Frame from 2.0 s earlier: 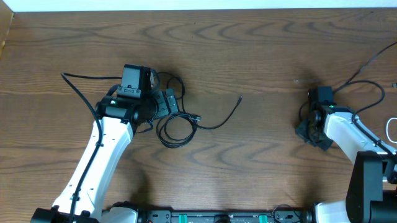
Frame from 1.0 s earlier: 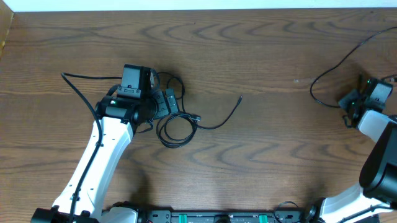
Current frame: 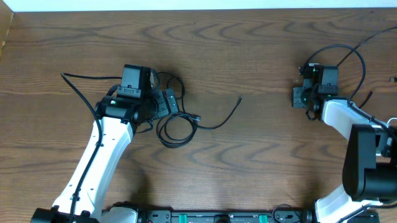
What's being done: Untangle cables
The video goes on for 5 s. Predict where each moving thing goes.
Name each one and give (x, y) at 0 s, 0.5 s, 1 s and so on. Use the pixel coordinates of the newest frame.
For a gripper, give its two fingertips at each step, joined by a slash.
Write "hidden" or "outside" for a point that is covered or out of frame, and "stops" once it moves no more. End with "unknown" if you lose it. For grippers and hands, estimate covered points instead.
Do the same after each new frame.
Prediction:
coiled black cable: (181, 115) (181, 115) (181, 115) (181, 115) (181, 115) (181, 115) (181, 115) (181, 116) (181, 116) (220, 85) (283, 59)
loose black cable: (348, 74) (359, 72) (371, 72) stops
robot's left gripper: (149, 110)/(177, 102) (149, 110)/(177, 102) (149, 110)/(177, 102) (149, 110)/(177, 101) (149, 110)/(177, 101) (147, 109)/(175, 100) (112, 116)/(140, 100) (112, 121)/(139, 104) stops
robot's right gripper: (300, 92)/(300, 92) (322, 85)/(322, 85) (354, 80)/(354, 80) (283, 66)/(287, 65) (227, 103)/(239, 96) (220, 113)/(239, 102) (192, 122)/(206, 106) (182, 132)/(193, 119) (186, 119)/(188, 117) (220, 91)/(220, 91) (292, 63)/(292, 63)

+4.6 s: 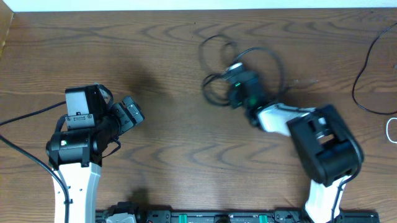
coiled black cable: (230, 77) (296, 55) (308, 48) (301, 57) (289, 69) (287, 72) stops
robot's right gripper: (236, 83)/(236, 83) (296, 60)/(296, 60) (311, 48)/(311, 48) (298, 65)/(298, 65) (293, 74)/(293, 74) (288, 73)/(301, 67) (294, 33)/(326, 19) (298, 34)/(334, 20) (315, 35)/(360, 19) (342, 61)/outside (358, 140)/outside

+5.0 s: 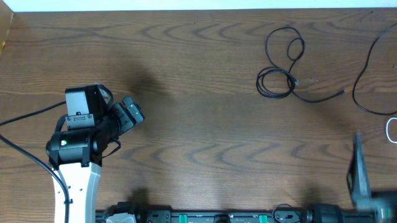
robot's right gripper: (358, 140)/outside (392, 206)/outside outside outside (367, 216)/outside (321, 178)/(387, 168) (309, 120)/(355, 113) (306, 117)/(344, 117) (303, 123)/(338, 125) stops

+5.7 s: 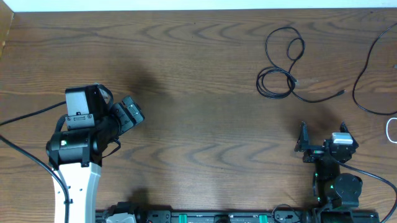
robot's left gripper: (112, 123)/(140, 106) (112, 123)/(140, 106) (112, 123)/(140, 106) (112, 123)/(140, 106) (113, 124)/(140, 106) (109, 126)/(139, 112) (108, 131)/(144, 132) (121, 124)/(155, 130) (134, 122)/(166, 132) (131, 122)/(163, 131) (125, 124)/(157, 127)

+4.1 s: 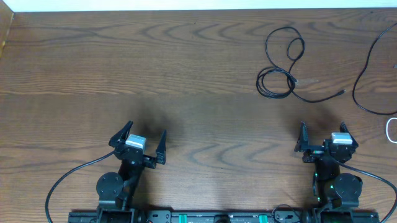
robot's left gripper: (134, 122)/(166, 132) (129, 122)/(162, 130) (125, 124)/(157, 127) stops

